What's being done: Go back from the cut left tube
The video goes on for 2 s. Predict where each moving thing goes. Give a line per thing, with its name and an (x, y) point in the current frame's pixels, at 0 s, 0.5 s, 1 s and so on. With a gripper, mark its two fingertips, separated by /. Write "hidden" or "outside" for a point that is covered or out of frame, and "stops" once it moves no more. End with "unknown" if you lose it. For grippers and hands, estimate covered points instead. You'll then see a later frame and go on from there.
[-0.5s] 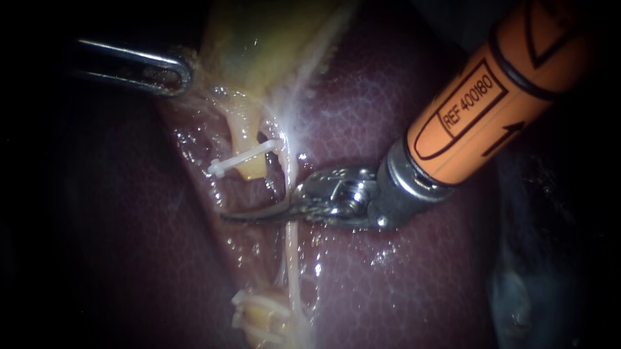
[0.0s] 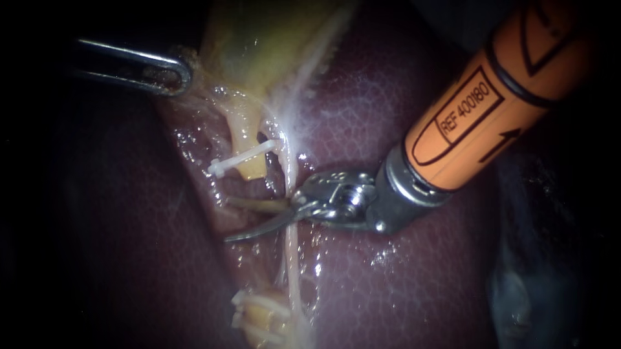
yellow-green gallbladder with clipped duct: (266, 60) (266, 60) (266, 60) (276, 64) (284, 67)
left gripper: (190, 80)/(192, 74) (190, 80)/(192, 74) (189, 80)/(191, 74) (207, 93)/(208, 86) (227, 105)/(229, 98)
right gripper: (227, 201)/(224, 239) (272, 207)/(274, 260) (378, 174)/(379, 238) (386, 173)/(386, 238) (391, 173)/(391, 236)

